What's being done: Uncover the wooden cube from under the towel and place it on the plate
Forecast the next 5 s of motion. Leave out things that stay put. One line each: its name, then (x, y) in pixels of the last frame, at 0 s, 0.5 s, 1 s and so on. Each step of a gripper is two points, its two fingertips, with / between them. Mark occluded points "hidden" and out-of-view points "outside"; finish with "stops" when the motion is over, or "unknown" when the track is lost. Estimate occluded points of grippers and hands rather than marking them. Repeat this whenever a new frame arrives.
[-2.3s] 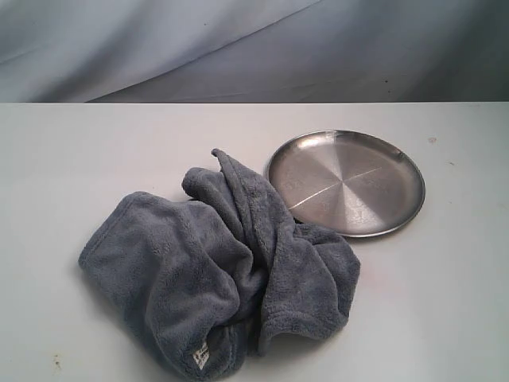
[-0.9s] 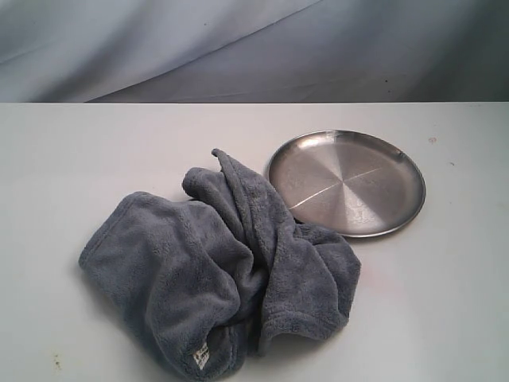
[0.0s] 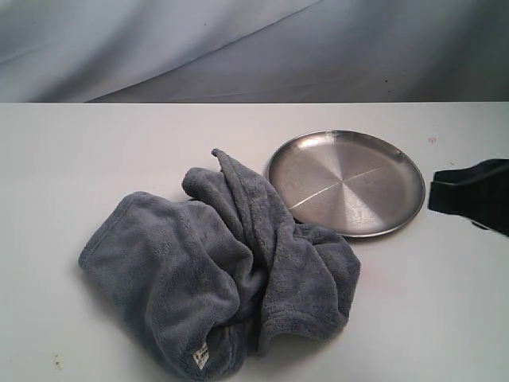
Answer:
robot's right gripper: (442, 183)/(442, 183) (378, 180)/(378, 180) (345, 174)/(345, 174) (318, 155)/(318, 155) (268, 115)/(268, 115) (188, 139)/(188, 139) (141, 272)/(141, 272) (298, 328)/(298, 328) (397, 190)/(397, 190) (302, 94)/(302, 94) (228, 119)/(228, 119)

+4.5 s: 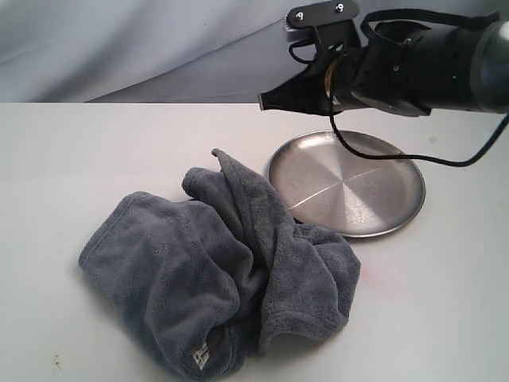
robot's right gripper: (302, 94)/(302, 94) (228, 119)/(228, 119) (205, 200)/(205, 200) (232, 223)/(232, 223) (284, 210)/(284, 210) (269, 203)/(269, 203) (201, 222)/(201, 222) (172, 237)/(220, 206) (180, 261)/(229, 229) (192, 298)/(229, 270) (209, 284)/(211, 282)

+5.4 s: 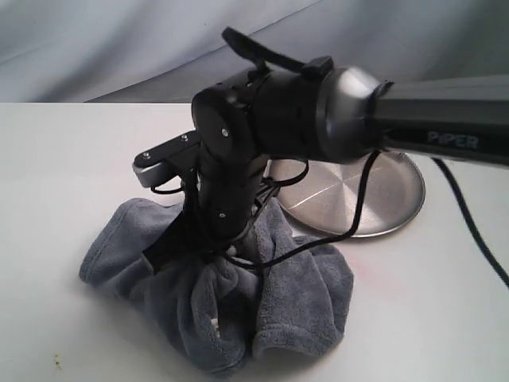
grey towel: (223, 272) (241, 262) (261, 252) (286, 251) (318, 262) (338, 279) (332, 285) (328, 288) stops
robot's right gripper: (203, 260)/(206, 258) (193, 193)/(196, 192) (236, 151)/(238, 150) (264, 124)/(267, 122) (323, 114)/(326, 112) (348, 220)/(351, 218) (341, 273)/(343, 271) (326, 326)/(328, 325) (303, 352)/(331, 330) (296, 343)/(362, 301) (252, 280)/(330, 248)

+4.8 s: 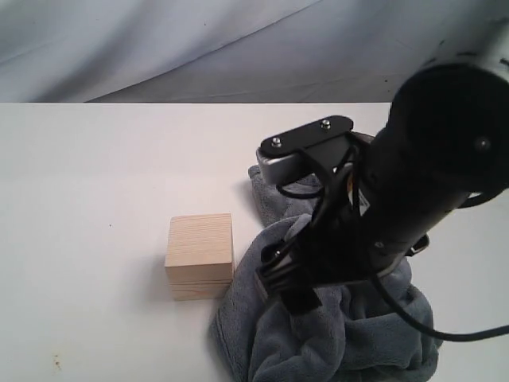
wooden cube: (200, 256) (200, 256) (200, 256) (200, 256) (200, 256) (200, 256) (200, 256) (200, 258) (204, 257) (216, 243) (249, 194)
robot's right gripper: (281, 302)/(354, 263) (209, 261)/(290, 237) (161, 241)/(237, 221) (163, 233)/(235, 219) (162, 243)/(231, 231) (160, 251)/(227, 241) (162, 262)/(227, 251) (164, 268)/(227, 258) (167, 268)/(229, 258) (171, 242)/(236, 228) (206, 196)/(272, 181)

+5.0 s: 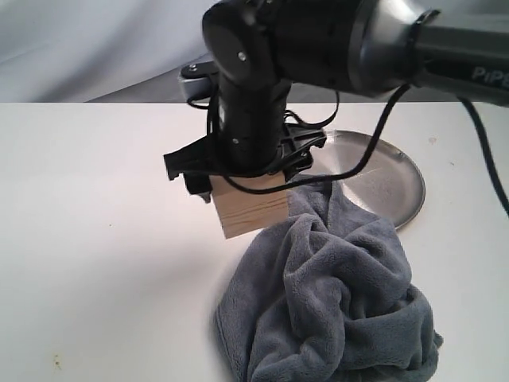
wooden cube: (249, 194) (306, 157) (326, 149) (345, 141) (365, 133) (363, 133) (361, 134) (359, 135) (348, 147) stops
robot's right gripper: (206, 196)/(272, 181) (264, 154)/(329, 146) (321, 128)/(384, 126) (330, 127)/(389, 125) (332, 127)/(385, 129) (323, 127)/(374, 129) (330, 128)/(380, 134) (330, 128)/(379, 133) (328, 131)/(385, 137) (328, 106)/(387, 115) (338, 87)/(401, 92)

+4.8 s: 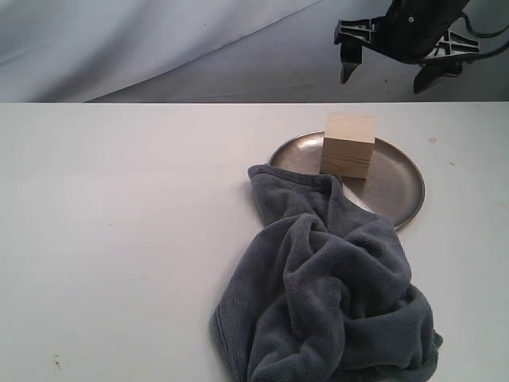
robot's right gripper: (342, 79)/(409, 89) (344, 104)/(366, 104) (359, 132)/(359, 132) (377, 138)/(377, 138) (408, 147)/(408, 147) (497, 174)/(497, 174) outside outside outside outside outside

